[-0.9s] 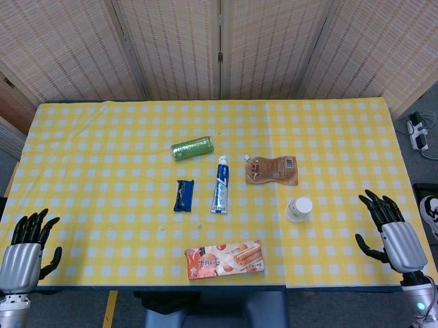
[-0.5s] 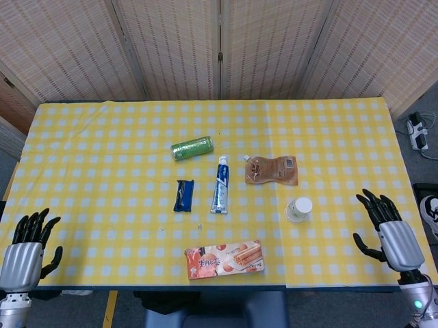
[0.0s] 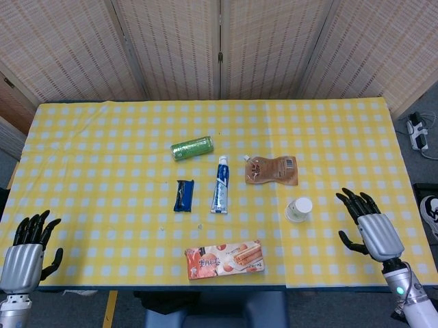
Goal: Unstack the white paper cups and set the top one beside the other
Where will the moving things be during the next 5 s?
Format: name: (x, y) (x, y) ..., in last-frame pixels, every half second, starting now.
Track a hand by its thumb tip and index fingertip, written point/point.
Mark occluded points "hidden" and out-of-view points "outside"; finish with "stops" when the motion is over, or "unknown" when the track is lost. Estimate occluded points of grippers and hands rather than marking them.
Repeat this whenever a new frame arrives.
white paper cup: (299, 209) (299, 209) (299, 209) (299, 209) (299, 209) (300, 208) (305, 202) (290, 204) (279, 208) (277, 213) (276, 213)
right robot hand: (340, 232)/(337, 194) (314, 223)/(306, 184) (309, 218)/(300, 191) (307, 217)/(299, 193) (305, 215)/(298, 195) (306, 213)/(300, 193) (312, 208)/(306, 187) (299, 210)/(292, 189) (285, 214)/(278, 195) (283, 218)/(276, 200) (283, 217)/(275, 199)

